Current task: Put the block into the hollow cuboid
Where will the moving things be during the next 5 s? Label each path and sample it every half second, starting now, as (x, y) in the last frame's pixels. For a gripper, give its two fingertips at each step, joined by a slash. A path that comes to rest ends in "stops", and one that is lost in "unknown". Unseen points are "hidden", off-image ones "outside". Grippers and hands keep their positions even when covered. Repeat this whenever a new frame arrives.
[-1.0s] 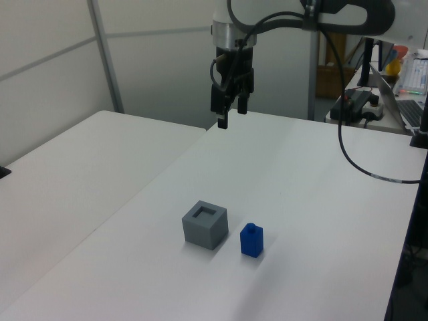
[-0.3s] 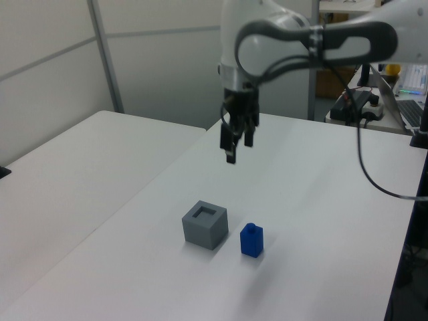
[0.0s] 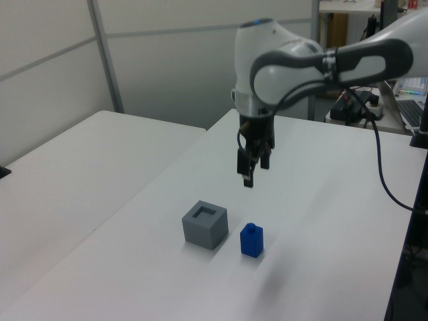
blue block: (251, 240) (251, 240) (251, 240) (250, 241) (237, 205) (209, 195) (203, 204) stops
gripper: (265, 170)/(249, 187) (264, 210)/(250, 229) (261, 226)/(249, 244) (257, 231)/(250, 242) (244, 193)/(236, 203) (218, 184)/(208, 193) (211, 194)/(201, 204) (213, 193)/(203, 202) (216, 189)/(201, 205) (224, 153)/(205, 170) (269, 129)/(251, 144)

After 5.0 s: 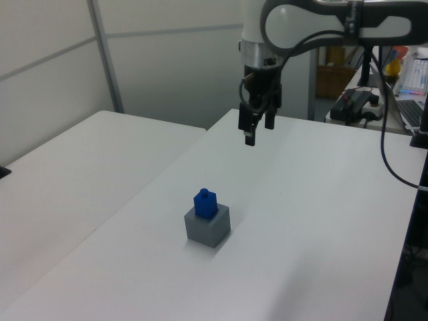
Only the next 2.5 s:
gripper: (269, 129)/(251, 144) (272, 133)/(254, 149) (268, 136)/(249, 152) (265, 137)/(247, 152) stops

